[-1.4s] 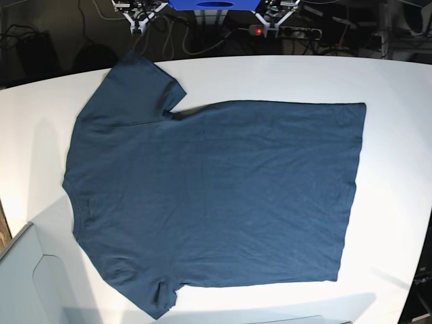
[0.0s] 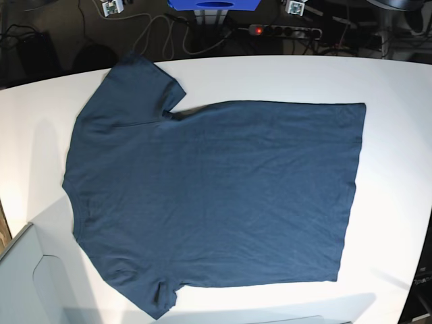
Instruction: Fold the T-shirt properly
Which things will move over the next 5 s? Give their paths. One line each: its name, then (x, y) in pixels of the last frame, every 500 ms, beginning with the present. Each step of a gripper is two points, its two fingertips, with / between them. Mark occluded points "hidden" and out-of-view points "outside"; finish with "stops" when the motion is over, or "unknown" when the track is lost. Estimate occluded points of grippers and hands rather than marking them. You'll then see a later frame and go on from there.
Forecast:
dark blue T-shirt: (206, 188) (206, 188) (206, 188) (207, 187) (210, 185) (212, 184) stops
robot's left gripper: (290, 4)/(290, 4) (323, 47)/(323, 47) (387, 81)/(367, 87) (385, 99)/(368, 108) (365, 109)/(358, 111) (367, 104)/(367, 105) (373, 100)/(372, 100) stops
robot's right gripper: (122, 9)/(121, 9) (116, 46)/(114, 47) (130, 54)/(108, 63) (130, 58)/(108, 67) (130, 59)/(107, 67) (133, 71)/(108, 80) (133, 77)/(107, 85) (135, 78)/(111, 86) (125, 79)/(122, 80) (121, 84)/(120, 85) (121, 85)/(117, 86)

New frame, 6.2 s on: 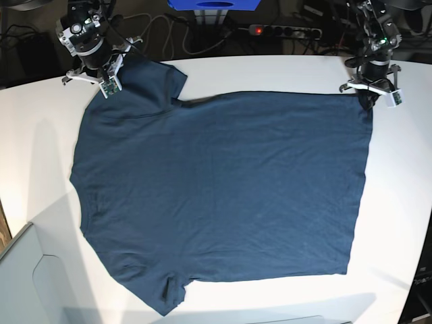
dark blue T-shirt: (213, 182) (213, 184) (214, 203) (218, 218) stops
robot's left gripper: (373, 102)/(373, 102) (375, 108)/(374, 108) (384, 139)/(384, 139) (380, 174)/(380, 174) (376, 190)/(375, 190) (376, 188)/(376, 188) (377, 192)/(376, 192) (381, 190)/(374, 192) (399, 177)/(384, 183) (382, 161)/(368, 167) (378, 163)/(364, 169)
robot's right gripper: (110, 91)/(109, 91) (108, 117)/(107, 117) (101, 163)/(100, 164) (102, 197)/(101, 197) (107, 216)/(106, 217) (118, 230)/(118, 230) (118, 228)/(117, 229) (125, 225)/(110, 231) (124, 212)/(98, 224) (126, 189)/(99, 203) (102, 178)/(75, 189)

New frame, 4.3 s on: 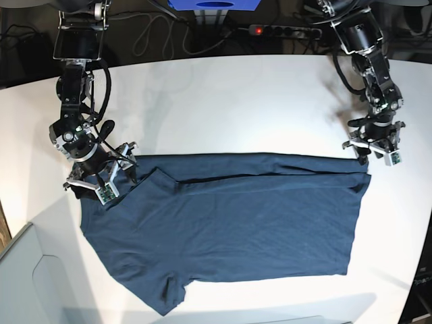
dark blue T-shirt: (217, 217) (217, 217) (217, 217) (216, 218) (216, 219) (215, 220) (215, 228) (219, 237) (217, 222) (214, 201) (212, 179)
robot's left gripper: (383, 159)/(369, 164) (382, 161)/(368, 167) (372, 165)/(369, 167) (371, 165)/(370, 166) (371, 164)/(370, 164) (379, 166)/(378, 166) (382, 184)/(381, 184) (391, 190)/(390, 190) (393, 182)/(392, 182) (389, 142)/(389, 142) (386, 118)/(385, 118)
robot's right gripper: (126, 191)/(100, 204) (111, 183)/(84, 194) (87, 178)/(59, 186) (84, 173)/(58, 180) (75, 173)/(74, 174) (64, 182)/(63, 182) (55, 217)/(54, 217) (60, 233)/(59, 234) (64, 205)/(63, 206) (71, 150)/(70, 150) (75, 122)/(73, 123)

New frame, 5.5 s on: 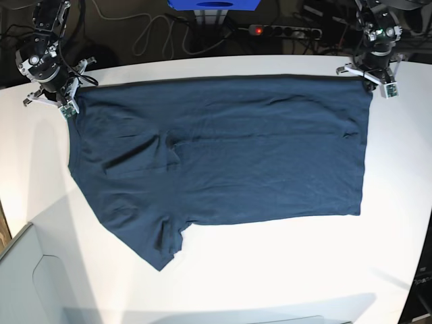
dark blue T-shirt: (209, 157) (208, 151) (208, 147) stops
robot's left gripper: (377, 91)/(377, 91) (372, 78)/(371, 78) (374, 75)/(370, 76) (399, 82)/(385, 87) (409, 142)/(397, 150) (379, 203)/(366, 209) (374, 195)/(362, 201) (361, 200)/(357, 201) stops
robot's right gripper: (67, 107)/(66, 107) (60, 104)/(59, 104) (65, 99)/(54, 104) (54, 109)/(32, 117) (76, 155)/(53, 165) (78, 154)/(55, 164) (78, 154)/(55, 164) (79, 175)/(56, 184) (103, 218)/(83, 222) (120, 236)/(100, 239) (111, 224)/(91, 227)

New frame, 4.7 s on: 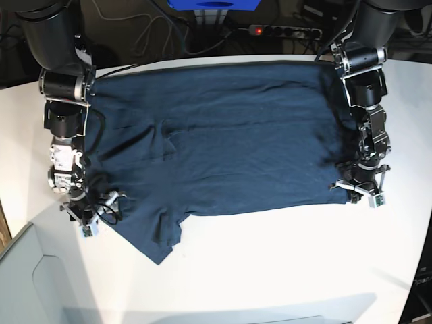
dark blue T-shirt: (207, 146) (207, 146) (207, 147) (207, 146) (207, 138) (205, 131) (203, 125) (201, 119) stops
robot's left gripper: (359, 198)/(359, 198) (359, 197)/(358, 197) (359, 196)/(358, 196) (363, 201)/(362, 201) (377, 192)/(376, 192) (381, 163)/(380, 163) (381, 144)/(380, 144) (377, 141)/(376, 141) (381, 140)/(374, 143) (383, 143)/(368, 149) (377, 145)/(373, 147)
robot's right gripper: (112, 224)/(92, 227) (108, 222)/(88, 225) (100, 221)/(99, 221) (98, 225)/(97, 225) (87, 213)/(85, 214) (83, 191)/(81, 191) (84, 173)/(83, 173) (88, 170)/(63, 176) (99, 189)/(73, 196) (103, 191)/(77, 199) (102, 199)/(76, 206)

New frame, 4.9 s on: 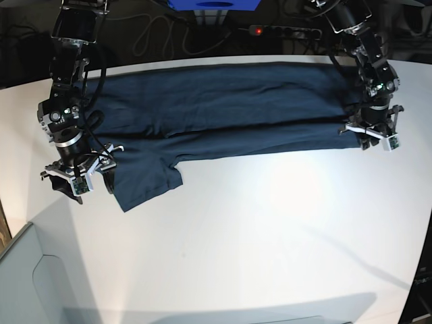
dark blue T-shirt: (201, 118) (201, 118) (201, 118) (202, 118) (204, 116) (206, 114) (207, 113) stops
robot's left gripper: (379, 145)/(371, 148) (380, 148)/(379, 149) (381, 148)/(380, 148) (380, 146)/(379, 146) (380, 145)/(379, 146) (383, 150)/(382, 150) (384, 149)/(384, 149) (383, 140)/(382, 140) (381, 132)/(380, 133) (380, 126)/(379, 126) (377, 124)/(376, 124)
robot's right gripper: (102, 198)/(76, 205) (103, 201)/(78, 207) (115, 211)/(92, 217) (126, 199)/(104, 204) (116, 201)/(116, 202) (105, 204)/(104, 205) (110, 160)/(109, 161) (98, 132)/(97, 133) (93, 122)/(92, 122) (93, 112)/(93, 113) (98, 102)/(98, 103)

